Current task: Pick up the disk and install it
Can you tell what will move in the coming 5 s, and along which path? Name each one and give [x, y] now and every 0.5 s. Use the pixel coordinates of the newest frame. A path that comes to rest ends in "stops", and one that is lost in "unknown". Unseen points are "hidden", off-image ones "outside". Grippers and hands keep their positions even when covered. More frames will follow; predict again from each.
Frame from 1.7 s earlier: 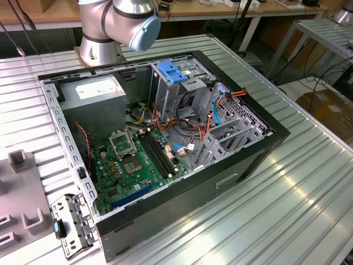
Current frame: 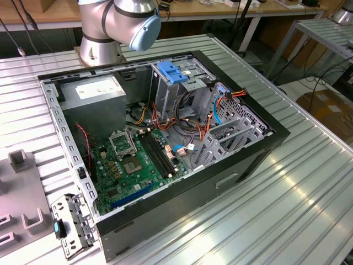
hard disk in blue caddy: hidden hidden [1, 91] [3, 88] [4, 84] [5, 80] [7, 75] [8, 70] [10, 65] [11, 61] [13, 57]

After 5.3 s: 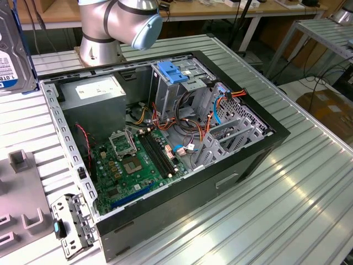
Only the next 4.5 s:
hard disk in blue caddy: [14, 55] [16, 53] [19, 51] [21, 49] [24, 48] [26, 48] [28, 47] [30, 46] [32, 46] [33, 45]

